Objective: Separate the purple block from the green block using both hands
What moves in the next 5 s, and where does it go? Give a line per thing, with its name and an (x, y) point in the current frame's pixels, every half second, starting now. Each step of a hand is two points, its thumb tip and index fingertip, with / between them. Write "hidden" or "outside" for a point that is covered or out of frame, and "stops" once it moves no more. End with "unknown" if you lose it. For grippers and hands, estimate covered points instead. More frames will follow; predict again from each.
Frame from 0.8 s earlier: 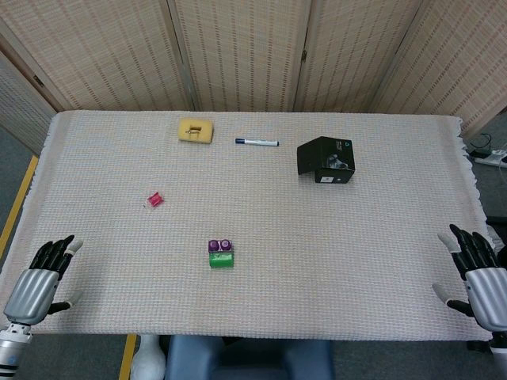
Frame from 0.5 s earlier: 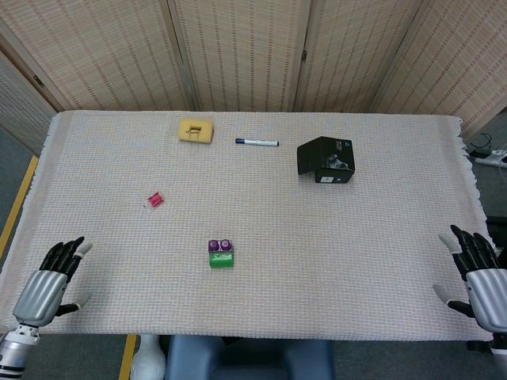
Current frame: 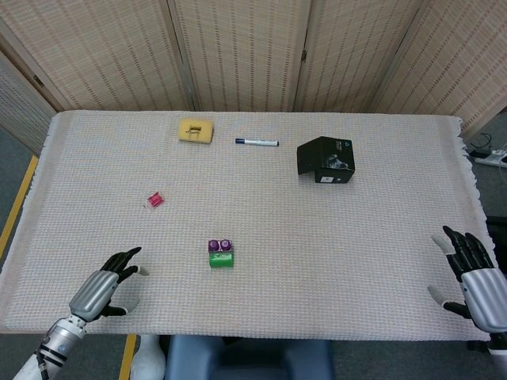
green block: (221, 257) (221, 257) (221, 257) (221, 257) (220, 255) (219, 255) (222, 260) (224, 255) (226, 254) (229, 256) (232, 258)
left robot hand: (139, 299)/(147, 274) (185, 272)/(190, 247) (204, 262)/(210, 237) (214, 257)/(220, 235) (214, 253)/(217, 237) (211, 255)/(213, 239) (210, 261)/(211, 244) (211, 255)/(214, 237) (212, 254)/(213, 235) (215, 256)/(217, 237) (218, 258)/(221, 239)
right robot hand: (429, 287)/(433, 237) (425, 293)/(425, 241) (425, 292)/(425, 240) (425, 290)/(425, 237) (424, 288)/(423, 236) (392, 287)/(384, 236) (339, 286)/(323, 234) (291, 277)/(273, 226) (272, 275)/(253, 227) (259, 276)/(240, 228) (248, 275)/(231, 231)

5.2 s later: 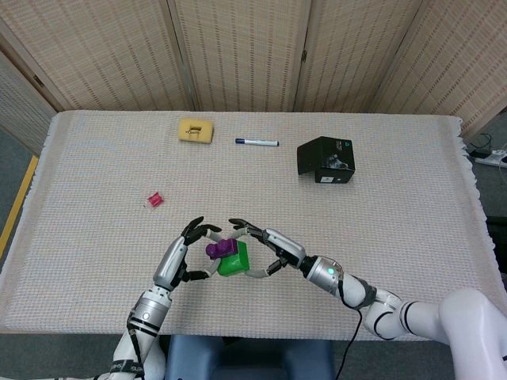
purple block: (222, 249) (222, 250) (221, 248) (216, 239) (206, 235) (201, 246) (202, 255) (205, 258) (210, 256) stops
green block: (233, 260) (231, 260) (231, 257) (237, 255) (249, 252) (287, 249) (312, 248) (314, 248) (308, 252) (313, 253) (313, 253)
left robot hand: (219, 260)/(222, 241) (219, 261)/(222, 242) (218, 259)/(221, 240) (215, 250)/(216, 231) (205, 246)/(207, 227) (199, 256)/(201, 239) (200, 265)/(202, 248) (201, 266)/(204, 250) (198, 264)/(204, 244) (174, 266)/(180, 237) (114, 283)/(118, 245)
right robot hand: (246, 272)/(231, 237) (240, 274)/(228, 240) (241, 271)/(229, 238) (248, 269)/(235, 238) (258, 265)/(246, 236) (297, 263)/(285, 235) (322, 261)/(311, 234) (325, 262)/(315, 232) (328, 266)/(316, 223) (349, 265)/(338, 217) (397, 280)/(394, 231)

